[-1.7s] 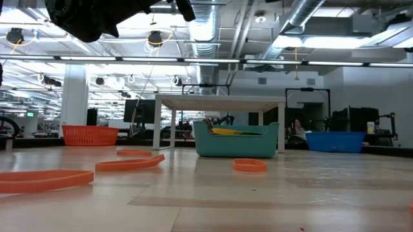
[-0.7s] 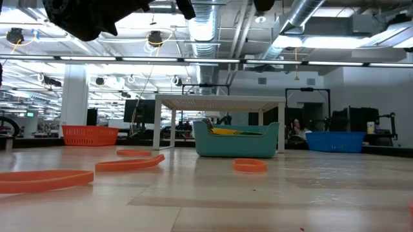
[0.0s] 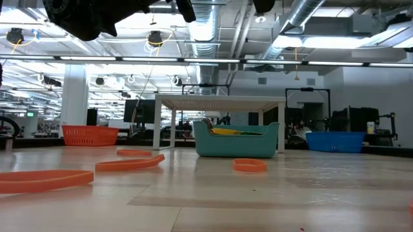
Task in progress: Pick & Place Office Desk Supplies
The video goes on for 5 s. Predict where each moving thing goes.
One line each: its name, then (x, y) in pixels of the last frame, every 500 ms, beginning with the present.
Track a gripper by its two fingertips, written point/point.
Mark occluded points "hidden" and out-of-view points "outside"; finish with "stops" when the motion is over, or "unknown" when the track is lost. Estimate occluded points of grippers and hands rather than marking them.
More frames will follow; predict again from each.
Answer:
purple spiral hair tie: hidden hidden hidden (277, 36) (289, 59) (295, 85) (313, 110) (332, 130) hidden hidden hidden
robot's left gripper: outside outside outside outside outside outside outside outside outside outside (76, 85)/(67, 75)
robot's right gripper: outside outside (253, 2)/(253, 2) (289, 32)/(289, 32) (303, 54)/(303, 54) (300, 75)/(300, 75) (310, 107)/(310, 107) (335, 122)/(335, 122) (326, 130)/(330, 127) (321, 129)/(327, 123) (303, 103)/(311, 100)

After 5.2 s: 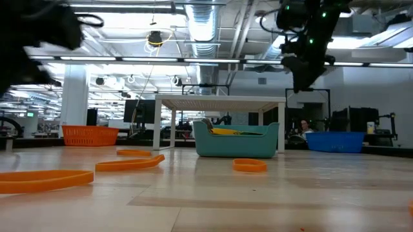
yellow spiral hair tie: hidden hidden hidden hidden hidden hidden (172, 72) (201, 31) (218, 6) hidden hidden
orange rubber band: (40, 181) (40, 181) (40, 181) (40, 181) (40, 181) (68, 166) (187, 94) (234, 44) (280, 71) (321, 205) (321, 205)
robot's left gripper: outside outside outside outside outside (11, 183)/(11, 183) (173, 54)/(173, 54) outside (192, 18)/(192, 18) outside outside
robot's right gripper: (294, 92)/(302, 90) (285, 85)/(292, 84) (283, 84)/(290, 83) (283, 83)/(290, 83) (282, 81)/(288, 81) (281, 80)/(287, 80) (269, 56)/(273, 58) (272, 7)/(276, 8) outside outside outside

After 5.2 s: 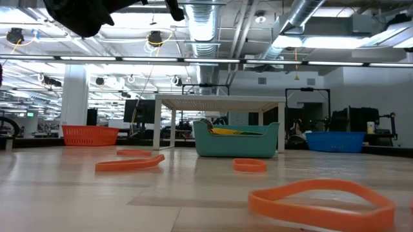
robot's right gripper: outside outside outside outside outside outside (255, 17)/(255, 17) (297, 74)/(297, 74) (317, 112)/(317, 112) (323, 120)/(324, 119) (318, 122)/(325, 114)

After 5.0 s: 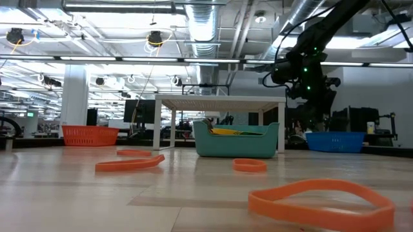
orange rubber band: (134, 153) (134, 153) (134, 153) (134, 153) (134, 153) (134, 153) (152, 139) (137, 123) (114, 106) (106, 121) hidden
robot's left gripper: outside outside (136, 78)/(135, 78) (132, 132)/(129, 134) (143, 139)/(142, 140) (137, 153)/(136, 154) (155, 143)/(155, 143) (136, 91)/(136, 91) (123, 100)/(123, 100) (112, 120)/(112, 120) (112, 118)/(113, 119)
robot's right gripper: (318, 122)/(325, 114) (293, 87)/(304, 84) (286, 61)/(294, 62) (295, 57)/(300, 58) (302, 49)/(305, 52) (308, 39)/(309, 44) (315, 30)/(315, 36) (324, 47)/(323, 51) (319, 43)/(319, 45) stops

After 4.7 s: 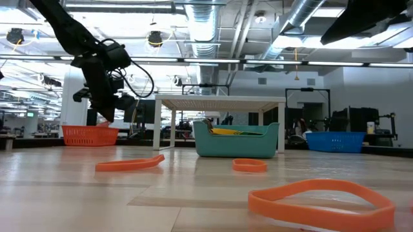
orange rubber band: (130, 164) (130, 164) (130, 164) (130, 164) (130, 164) (130, 164) (130, 164) (135, 164) (149, 159) (146, 142) (117, 118)
robot's left gripper: (112, 119)/(112, 119) (111, 118)/(115, 119) (123, 122)/(131, 122) (110, 121)/(113, 120) (109, 104)/(95, 98) (160, 135)/(147, 140) (168, 141)/(160, 145) (168, 159)/(160, 164) (171, 165)/(171, 165) (145, 118)/(145, 119) (111, 101)/(111, 101)

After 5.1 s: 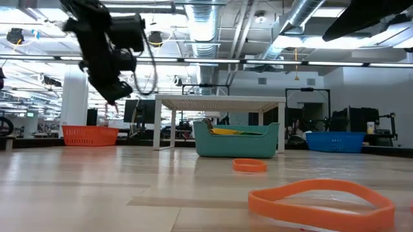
orange rubber band: (111, 113) (106, 117) (101, 120) hidden hidden hidden hidden hidden hidden hidden hidden
robot's left gripper: (113, 102)/(113, 102) (101, 109)/(101, 109) (100, 111)/(100, 111) (98, 110)/(101, 113) (101, 112)/(107, 117) (110, 109)/(114, 106) (95, 118)/(82, 109) (158, 139)/(130, 146) (216, 125)/(180, 127) (285, 148)/(245, 169) (280, 186)/(233, 209)

